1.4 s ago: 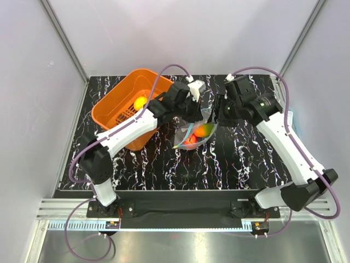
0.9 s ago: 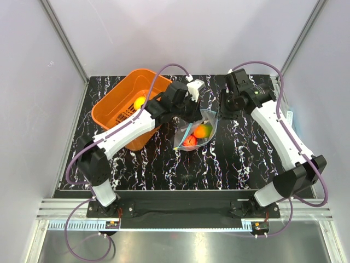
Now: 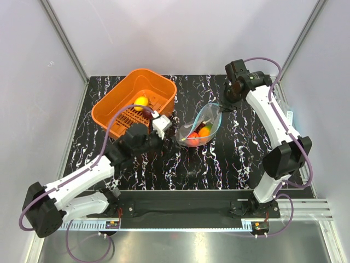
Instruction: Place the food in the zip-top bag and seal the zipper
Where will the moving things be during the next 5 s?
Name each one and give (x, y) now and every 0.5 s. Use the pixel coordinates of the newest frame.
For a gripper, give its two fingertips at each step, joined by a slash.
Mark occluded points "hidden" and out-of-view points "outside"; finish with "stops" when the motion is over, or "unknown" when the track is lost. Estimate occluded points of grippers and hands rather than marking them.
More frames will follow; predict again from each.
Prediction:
clear zip-top bag with blue zipper: (201, 127) (200, 127) (200, 126) (200, 126) (199, 129) (197, 131) (197, 133) (196, 135) (196, 135) stops
red apple: (192, 139) (192, 140) (192, 141) (192, 143) (191, 144) (190, 146) (190, 145) stops
orange-green mango: (205, 132) (205, 133) (204, 135) (204, 136) (203, 139) (202, 141) stops
robot's left gripper: (167, 135)/(180, 148) (179, 129)/(187, 140) (183, 132)/(184, 133) (186, 135)/(186, 135) (185, 138)/(185, 139) (184, 137)/(184, 138) (182, 138)/(182, 139) (180, 136)/(182, 141) (181, 136)/(181, 136) stops
robot's right gripper: (222, 111)/(222, 111) (221, 109)/(221, 109) (226, 109)/(229, 110) (215, 103)/(229, 102) (190, 128)/(194, 116) (186, 137)/(185, 121) (181, 135)/(181, 132) (180, 133)/(180, 133) (179, 132)/(179, 132) (176, 133)/(175, 128) (175, 132)/(175, 130)

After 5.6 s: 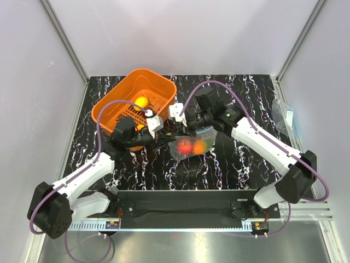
clear zip-top bag with blue zipper: (192, 141) (193, 140) (194, 140) (194, 140) (194, 139) (194, 139) (194, 139) (191, 141) (188, 142) (180, 142) (173, 142)
red apple: (184, 146) (183, 148) (185, 147) (184, 146) (182, 145) (183, 145) (183, 145) (180, 146) (177, 145) (170, 144) (163, 142)
orange-green mango: (201, 146) (199, 150) (200, 150) (200, 149) (199, 149) (199, 149) (199, 149) (196, 150) (191, 151) (186, 152) (178, 152)
robot's left gripper: (176, 137)/(176, 138) (169, 135)/(169, 135) (169, 134)/(171, 139) (172, 131)/(173, 134) (173, 132)/(173, 132) (174, 132)/(174, 132) (174, 133)/(174, 133) (170, 133)/(170, 133) (166, 132)/(166, 132) (157, 129)/(157, 129) (144, 127)/(144, 127)
robot's right gripper: (171, 133)/(171, 133) (184, 129)/(184, 129) (183, 129)/(183, 129) (175, 128)/(175, 128) (175, 128)/(175, 128) (174, 130)/(174, 126) (173, 127)/(173, 127) (175, 129)/(175, 129) (176, 130)/(176, 130) (184, 131)/(184, 131) (201, 134)/(201, 134)

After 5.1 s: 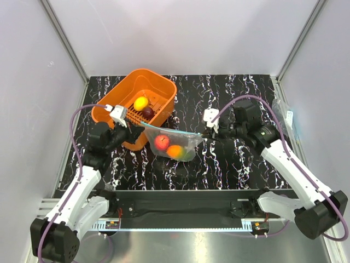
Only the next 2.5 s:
robot's left gripper: (143, 127)/(143, 127) (149, 122)/(149, 122) (152, 120)/(152, 120) (145, 113)/(155, 118) (103, 122)/(121, 113) (100, 143)/(116, 131)
robot's right gripper: (203, 134)/(203, 134) (204, 133)/(207, 125) (177, 124)/(182, 113) (178, 120)/(191, 110) (212, 101)/(233, 102) (235, 127)/(255, 133)

